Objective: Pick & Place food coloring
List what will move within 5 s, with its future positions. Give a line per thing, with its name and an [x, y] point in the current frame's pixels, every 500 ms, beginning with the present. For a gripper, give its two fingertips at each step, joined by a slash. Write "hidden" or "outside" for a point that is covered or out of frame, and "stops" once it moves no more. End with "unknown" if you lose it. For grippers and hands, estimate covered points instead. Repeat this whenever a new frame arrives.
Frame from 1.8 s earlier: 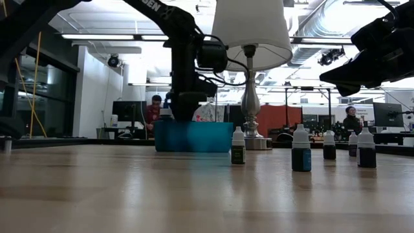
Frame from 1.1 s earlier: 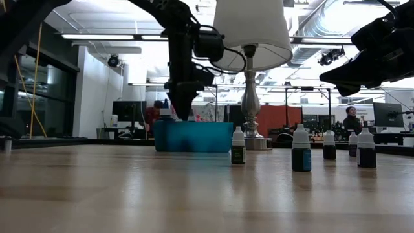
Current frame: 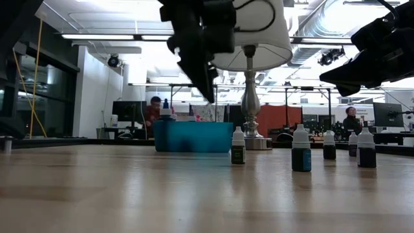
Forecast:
small green-label food coloring bottle: [238, 146] [238, 146] [238, 146] [238, 146] [238, 146] [238, 146] [236, 142] [227, 123] [218, 104] [205, 88] [186, 82]
robot's left gripper: [211, 102]/[206, 97] [236, 86]/[226, 78] [239, 103]/[237, 97] [233, 103]/[237, 96] [238, 130]/[242, 127] [239, 141]/[243, 140] [237, 141]/[239, 141] [236, 141]/[237, 141] [227, 104]/[228, 103] [204, 85]/[206, 85] [186, 74]/[187, 74]

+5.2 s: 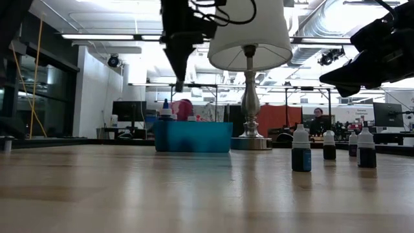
small green-label food coloring bottle: [180, 81] [197, 101] [201, 113] [204, 126] [204, 133] [204, 136] [204, 136] [204, 136] hidden hidden hidden
robot's left gripper: [181, 79]/[181, 80] [198, 98]/[198, 98] [208, 111]/[208, 112] [209, 124]/[208, 125] [206, 134]/[206, 134] [206, 134]/[206, 135] [206, 134]/[205, 135] [206, 133]/[204, 136] [208, 129]/[206, 132] [207, 115]/[205, 117] [212, 86]/[212, 84]

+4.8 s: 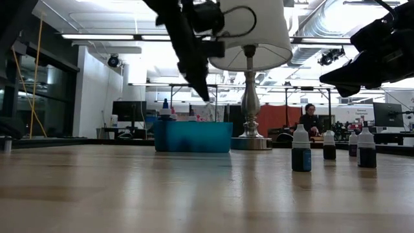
robot's left gripper: [208, 100]/[207, 101] [209, 73]/[207, 69] [186, 71]/[186, 71] [154, 48]/[154, 48] [115, 25]/[115, 25] [103, 12]/[103, 12] [105, 22]/[105, 22] [104, 27]/[104, 27] [105, 48]/[105, 48] [103, 55]/[103, 55] [103, 56]/[103, 56]
robot's right gripper: [321, 80]/[321, 80] [321, 80]/[321, 80] [321, 81]/[321, 81] [321, 85]/[321, 85] stops

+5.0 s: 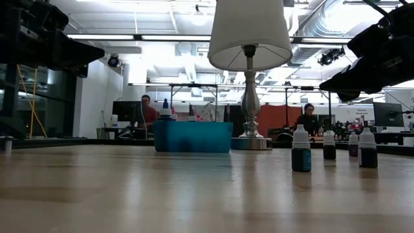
robot's right gripper: [321, 88]/[321, 88] [321, 88]/[321, 88] [321, 88]/[321, 88] [320, 80]/[320, 80] [339, 30]/[339, 30] [386, 11]/[386, 11] outside outside outside outside outside

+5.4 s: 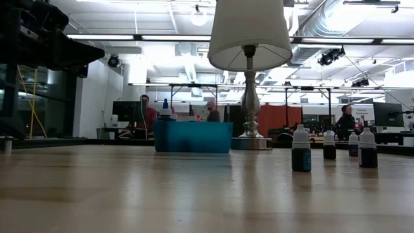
large white-label dropper bottle: hidden [411, 23] [384, 23] [274, 43] [214, 75] [208, 83] [211, 99] [209, 107] [206, 115] [206, 122] [213, 125]
robot's right gripper: outside outside outside [280, 18]/[277, 28] [214, 59]/[219, 62] [207, 71]/[213, 71] [208, 87]/[215, 88] [206, 89]/[213, 90] [202, 100]/[209, 101] [202, 108]/[208, 109] [210, 116]/[217, 116]

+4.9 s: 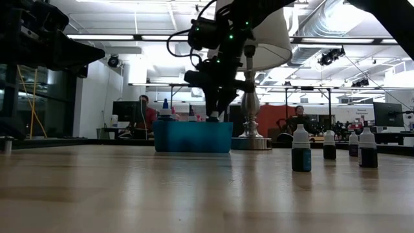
robot's right gripper: [209, 115]/[215, 115] [212, 116]/[219, 116] [208, 115]/[219, 116] [207, 115]/[221, 115] [216, 113]/[230, 112] [239, 107]/[252, 105] [281, 76]/[291, 78] [352, 80]/[360, 88] [397, 100]/[385, 105] [392, 119]/[381, 120] [363, 128]/[372, 129]

